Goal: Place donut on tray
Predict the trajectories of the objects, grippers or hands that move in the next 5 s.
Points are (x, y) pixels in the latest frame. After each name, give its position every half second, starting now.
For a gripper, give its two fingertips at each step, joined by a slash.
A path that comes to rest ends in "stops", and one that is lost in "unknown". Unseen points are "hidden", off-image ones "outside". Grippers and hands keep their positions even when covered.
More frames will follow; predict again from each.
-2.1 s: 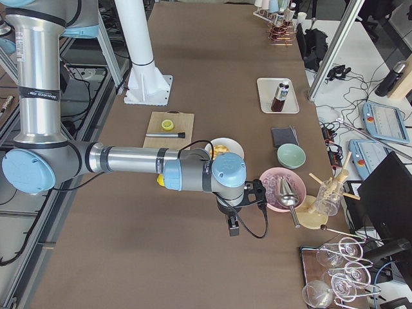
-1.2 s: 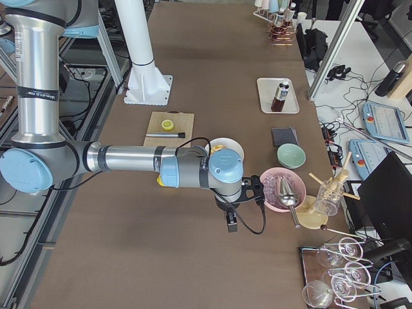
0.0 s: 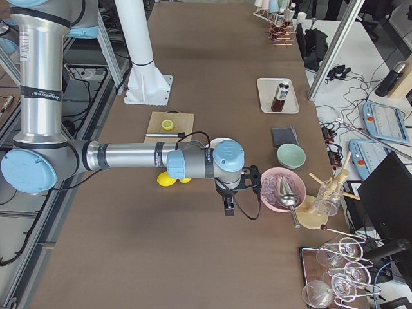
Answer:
white round plate: (224, 154) (224, 154) (224, 154) (224, 154) (224, 154) (224, 151) (227, 133) (229, 114) (230, 96) (228, 81) (224, 69)
left gripper: (229, 216)/(229, 207) (227, 204)/(227, 196) (226, 193)/(226, 185) (224, 182)/(224, 174) (223, 179)/(223, 172) (223, 173)/(223, 167) (222, 153)/(223, 147) (222, 133)/(223, 128) (221, 113)/(222, 109) (218, 95)/(219, 91) (213, 81)/(215, 78)
right gripper: outside outside outside outside outside outside outside outside (223, 8)/(223, 12) (220, 24)/(221, 29) (219, 38)/(220, 44)

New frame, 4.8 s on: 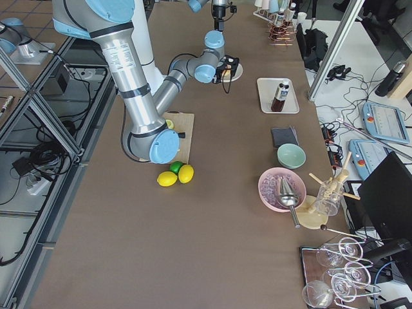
white round plate: (227, 71) (219, 66) (216, 62) (215, 59) (216, 58) (217, 58) (226, 61) (239, 65) (252, 70) (266, 79) (276, 86)
yellow glazed donut: (224, 70) (216, 65) (213, 62) (212, 59) (213, 58) (214, 58) (223, 61) (235, 65) (249, 70) (263, 79) (273, 86)
left gripper: (216, 83)/(218, 80) (207, 77)/(209, 74) (203, 72)/(206, 70) (202, 69)/(205, 66) (203, 68)/(206, 65) (204, 68)/(208, 65) (207, 74)/(211, 71) (211, 83)/(214, 81) (215, 96)/(218, 94) (221, 119)/(223, 115) (225, 136)/(226, 131)
right gripper: (218, 34)/(220, 40) (219, 44)/(220, 50) (218, 47)/(219, 53) (216, 46)/(217, 51) (215, 47)/(216, 51) (215, 47)/(216, 50) (222, 49)/(223, 53) (233, 53)/(234, 56) (244, 58)/(246, 61) (256, 68)/(258, 71) (263, 71)/(266, 74)

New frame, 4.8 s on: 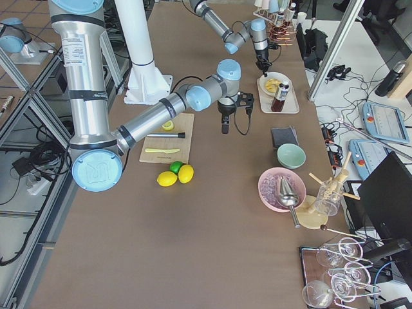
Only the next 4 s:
left gripper: (225, 134)/(226, 129) (226, 138)/(227, 133) (227, 143)/(228, 137) (230, 161)/(231, 155) (235, 189)/(235, 181) (240, 216)/(239, 208) (241, 226)/(240, 217) stops
right gripper: (264, 74)/(267, 77) (260, 65)/(264, 69) (256, 56)/(262, 60) outside outside outside outside outside outside

